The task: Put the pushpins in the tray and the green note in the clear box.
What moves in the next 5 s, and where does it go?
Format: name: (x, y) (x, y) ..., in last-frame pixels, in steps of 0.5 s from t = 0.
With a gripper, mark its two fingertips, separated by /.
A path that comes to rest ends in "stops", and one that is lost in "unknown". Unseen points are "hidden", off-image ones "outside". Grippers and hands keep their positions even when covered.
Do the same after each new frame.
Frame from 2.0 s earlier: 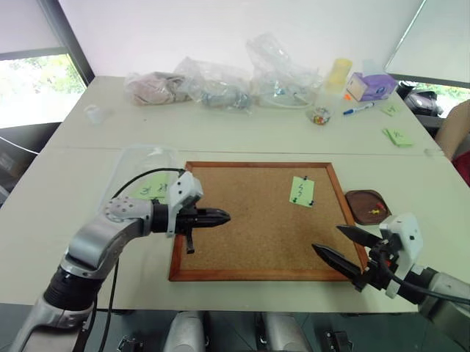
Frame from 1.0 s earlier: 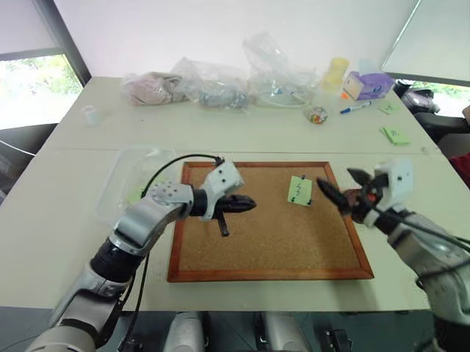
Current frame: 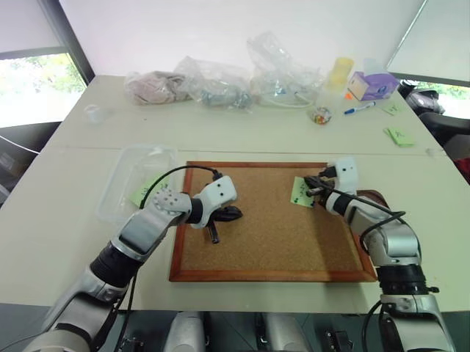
blue pushpin: (306, 178) (305, 175) (342, 172) hidden hidden hidden (369, 194) hidden hidden (369, 194) (369, 194)
dark blue pushpin: (311, 202) (311, 202) (312, 204) (311, 203) (311, 203) (311, 203) (311, 203) (313, 200) (359, 189) (369, 197) (373, 203)
right gripper: (304, 177)/(309, 177) (304, 175)/(308, 173) (339, 172)/(343, 170) (344, 191)/(354, 188) (323, 197)/(342, 192) (303, 204)/(330, 197) (308, 204)/(316, 201) (311, 200)/(314, 198) (357, 189)/(360, 186) (365, 197)/(371, 195) (355, 197)/(381, 198)

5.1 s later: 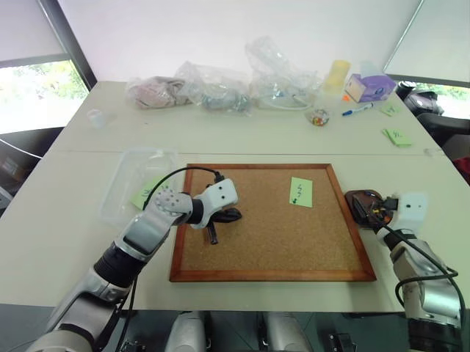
green paper note: (301, 192) (301, 192) (302, 192) (305, 189) (318, 179) (314, 173) (309, 168) (302, 169) (293, 176) (283, 183) (261, 162)
dark green pushpin: (295, 200) (295, 200) (295, 200) (298, 197) (310, 182) (305, 177) (298, 173) (295, 172) hidden hidden hidden
left gripper: (242, 216)/(241, 214) (242, 216)/(242, 214) (243, 216)/(242, 214) (243, 216)/(243, 214) (245, 216)/(244, 213) (274, 188)/(268, 182) (302, 167)/(297, 164) (309, 162)/(307, 161) (301, 168)/(299, 167) (292, 174)/(291, 172) (269, 153)/(268, 152)
right gripper: (353, 197)/(383, 198) (286, 200)/(311, 191) (287, 201)/(301, 195) (295, 197)/(298, 195) (308, 183)/(311, 180) (303, 177)/(306, 174) (296, 173)/(299, 170) (305, 178)/(309, 175) (334, 193)/(338, 190) (363, 208)/(368, 206) (353, 186)/(374, 179)

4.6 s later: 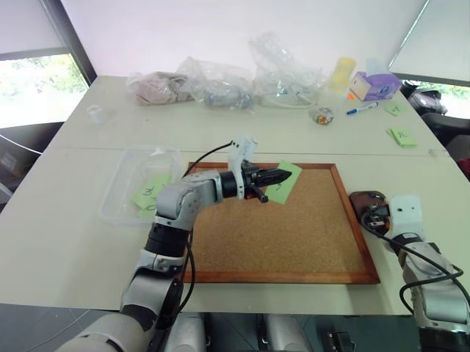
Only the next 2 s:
green paper note: (283, 182) (255, 157) (215, 145) (144, 181) (145, 192)
left gripper: (292, 174)/(290, 172) (264, 148)/(262, 147) (224, 136)/(222, 135) (155, 171)/(150, 168) (164, 172)/(143, 164)
right gripper: (363, 209)/(370, 206) (351, 180)/(375, 173) (321, 168)/(355, 153) (243, 209)/(264, 182) (250, 202)/(272, 177)

